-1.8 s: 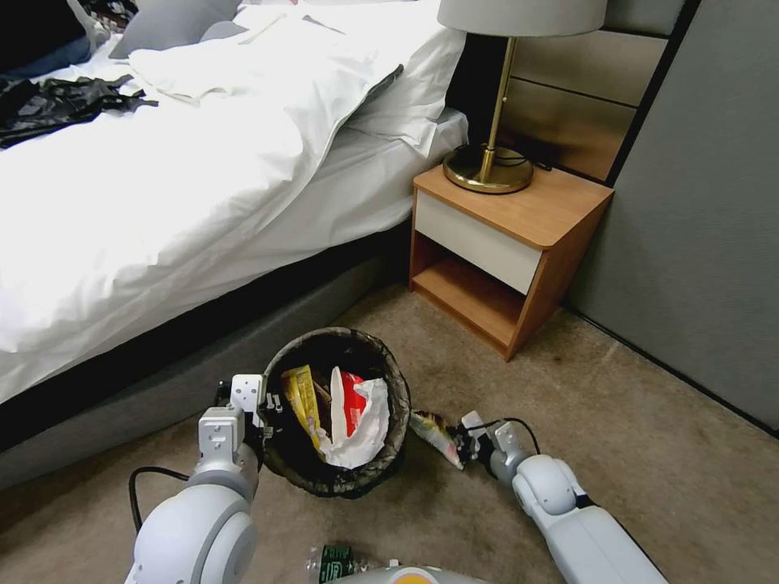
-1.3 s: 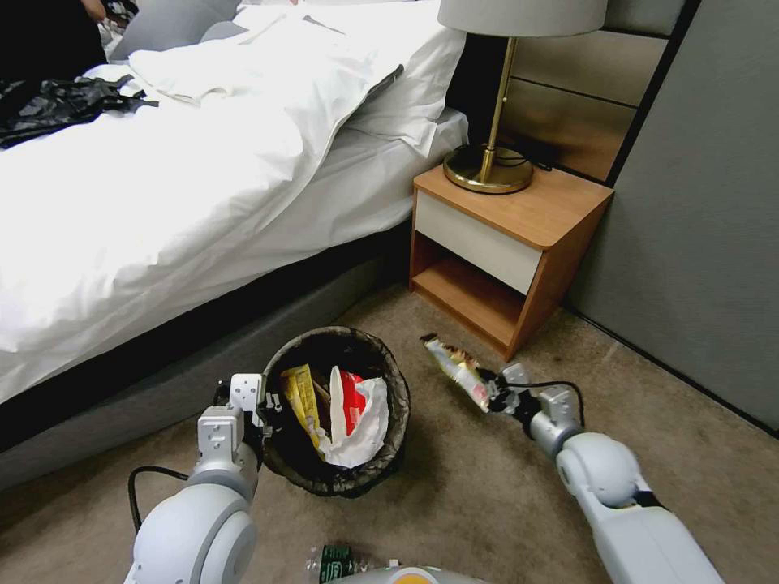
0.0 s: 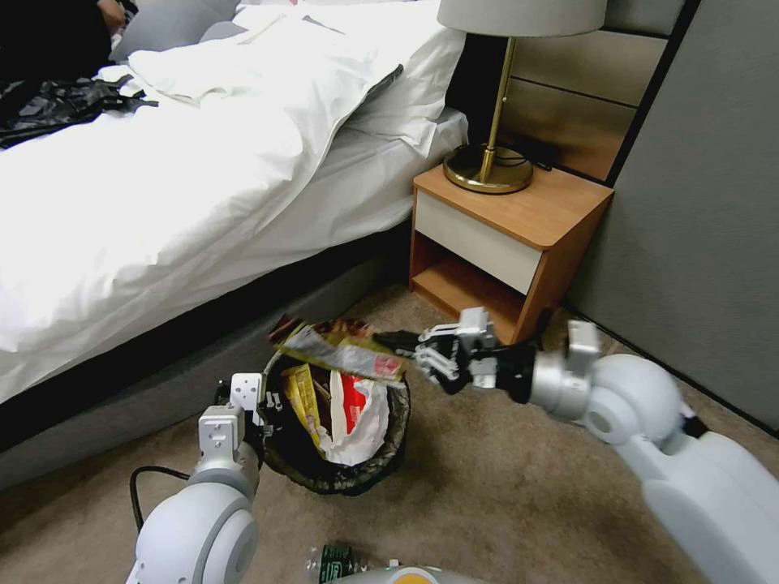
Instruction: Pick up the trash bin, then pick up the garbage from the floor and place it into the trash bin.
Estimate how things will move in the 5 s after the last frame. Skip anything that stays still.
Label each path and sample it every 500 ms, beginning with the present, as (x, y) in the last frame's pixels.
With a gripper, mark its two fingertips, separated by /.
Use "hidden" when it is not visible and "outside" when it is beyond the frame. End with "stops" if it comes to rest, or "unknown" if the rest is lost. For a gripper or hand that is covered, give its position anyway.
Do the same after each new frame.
printed snack wrapper: (338, 349) (320, 386) (320, 392) (335, 420) (343, 437) stops
robot's right gripper: (382, 335)/(382, 335) (355, 373)/(355, 373) (350, 368)/(347, 376) (365, 351)/(348, 385) (393, 304)/(363, 346) (438, 245)/(401, 278) (603, 224)/(536, 244) (673, 297)/(595, 290) (660, 303)/(584, 297) (653, 305)/(578, 300) (649, 309)/(575, 303)

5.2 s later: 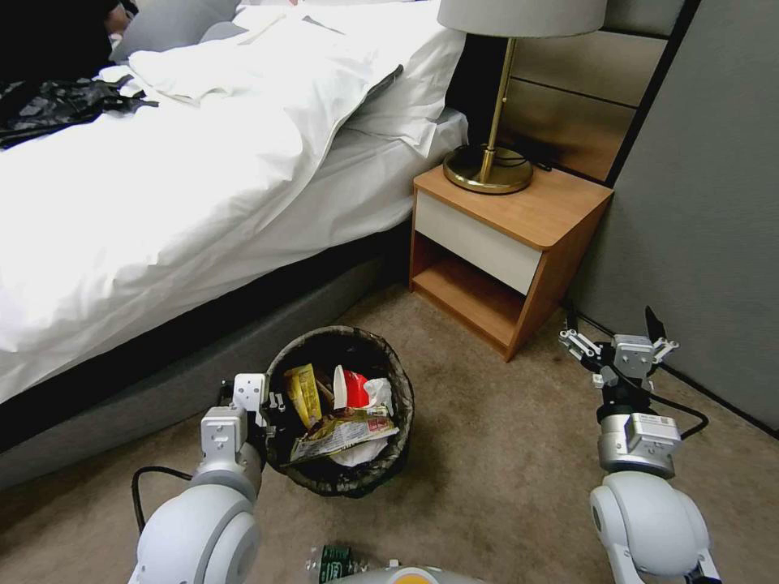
clear plastic bottle with green label: (352, 565) (351, 563) (352, 543) (353, 521) (353, 501) (354, 489) hidden hidden hidden (391, 461) (408, 464)

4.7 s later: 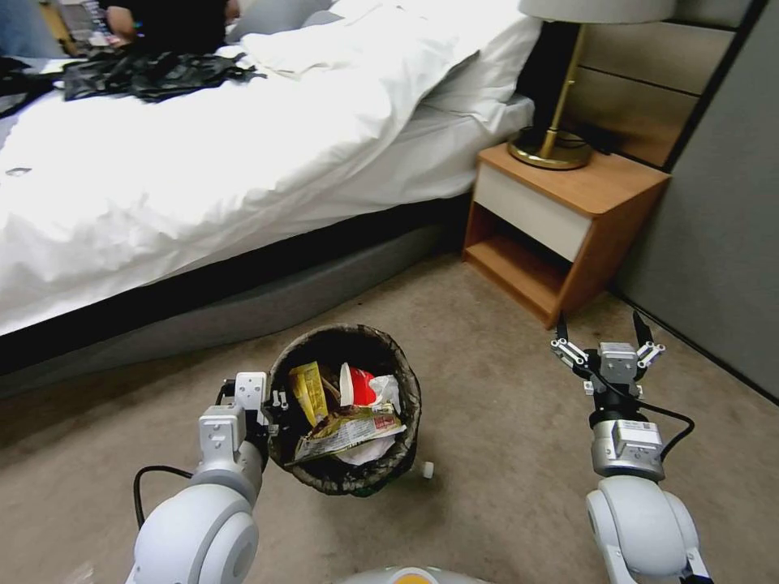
clear plastic bottle with green label: (391, 461) (420, 465) (449, 470) (466, 472) (466, 472) (466, 472) (466, 474) (468, 475) (470, 472) (475, 432) (457, 355)
robot's right gripper: (635, 314)/(564, 312) (634, 314)/(563, 313) (632, 315)/(561, 314) (604, 317)/(541, 324) (532, 399)/(496, 420) (503, 442)/(472, 466) (486, 445)/(455, 469) (476, 443)/(446, 467) (470, 454)/(453, 468) (467, 443)/(460, 448) (465, 363)/(458, 368)

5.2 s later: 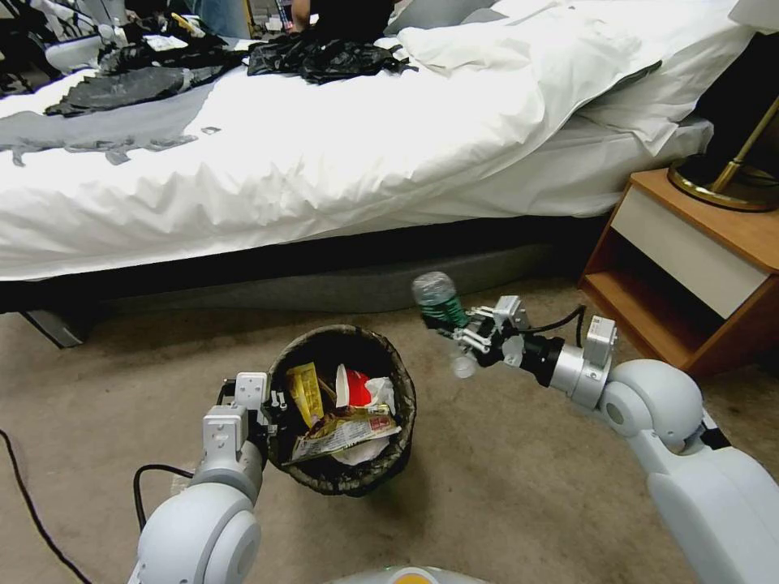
clear plastic bottle with green label: (444, 321) (380, 359) (351, 374) (330, 389) (337, 398) (335, 414) (335, 414) (335, 412) (336, 410) stops
robot's right gripper: (452, 313)/(445, 319) (373, 345)/(369, 360) (328, 378)/(325, 393) (314, 386)/(311, 400) (325, 363)/(315, 395) (339, 356)/(321, 413) (334, 346)/(313, 404) (465, 202)/(412, 235) (655, 264)/(582, 265) (681, 318)/(605, 310) (664, 321)/(591, 313)

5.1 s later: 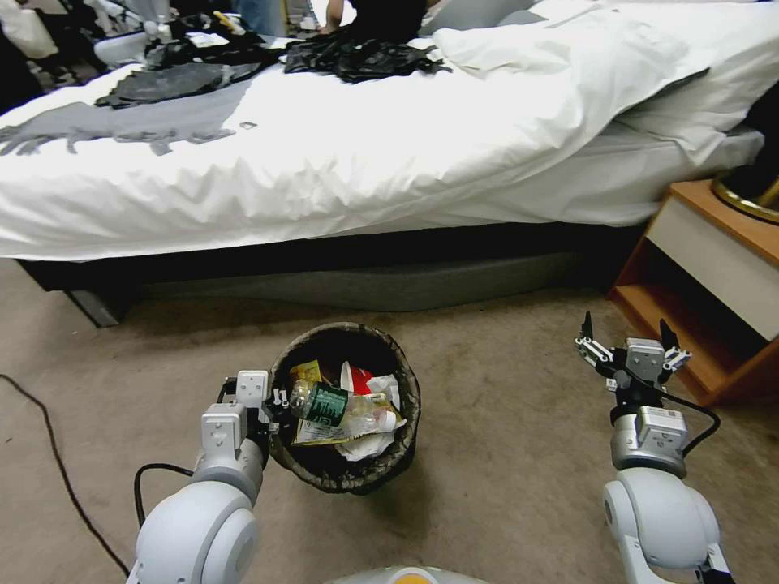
trash bin with black liner: (344, 408) (344, 408) (344, 411) (344, 411) (343, 410) (343, 411) (342, 409) (338, 408) (338, 408) (327, 403) (312, 411)
printed snack wrapper: (348, 423) (348, 423) (347, 426) (347, 426) (346, 425) (346, 426) (344, 423) (340, 422) (340, 422) (332, 417) (314, 423)
clear plastic bottle with green label: (341, 409) (341, 409) (341, 410) (340, 410) (340, 410) (340, 411) (338, 409) (335, 406) (335, 406) (327, 403) (314, 410)
robot's left gripper: (277, 374)/(277, 374) (277, 375)/(277, 375) (277, 376)/(277, 375) (276, 375)/(276, 375) (276, 376)/(276, 376) (277, 376)/(277, 376) (276, 374)/(276, 374) (271, 372)/(271, 372) (271, 371)/(272, 371) (263, 370)/(264, 370) (250, 381)/(250, 381)
robot's right gripper: (663, 321)/(590, 314) (655, 322)/(584, 316) (649, 324)/(578, 318) (643, 325)/(573, 321) (642, 326)/(572, 322) (640, 326)/(570, 323) (638, 320)/(569, 318) (643, 314)/(573, 312) (645, 316)/(575, 315) (643, 319)/(574, 318) (635, 322)/(567, 322)

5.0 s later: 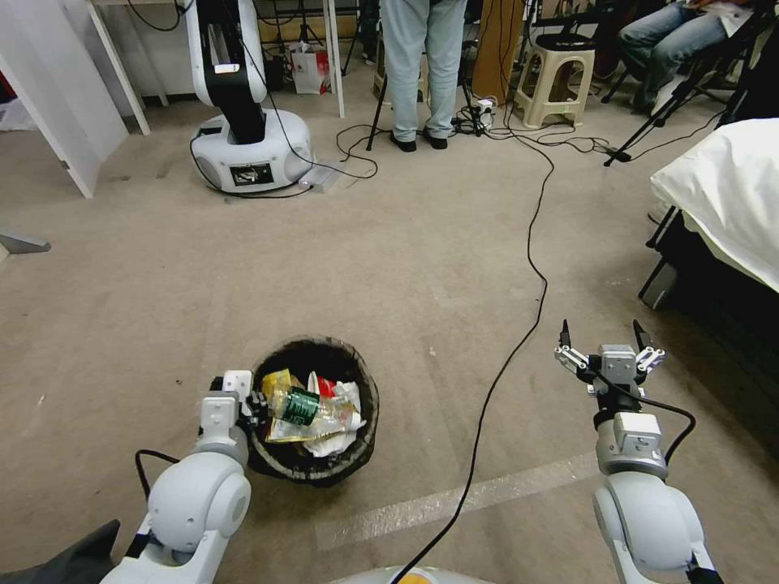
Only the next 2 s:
trash bin with black liner: (312, 411) (312, 419) (257, 387) (265, 389) (268, 392)
printed snack wrapper: (314, 423) (310, 429) (258, 383) (264, 388) (267, 391)
clear plastic bottle with green label: (314, 410) (312, 417) (259, 370) (267, 375) (269, 377)
robot's left gripper: (250, 381)/(250, 381) (251, 386)/(255, 387) (235, 330)/(272, 334) (211, 304)/(283, 306) (221, 301)/(292, 305)
robot's right gripper: (635, 322)/(567, 322) (625, 328)/(558, 329) (618, 332)/(553, 333) (633, 327)/(563, 325) (654, 328)/(574, 326)

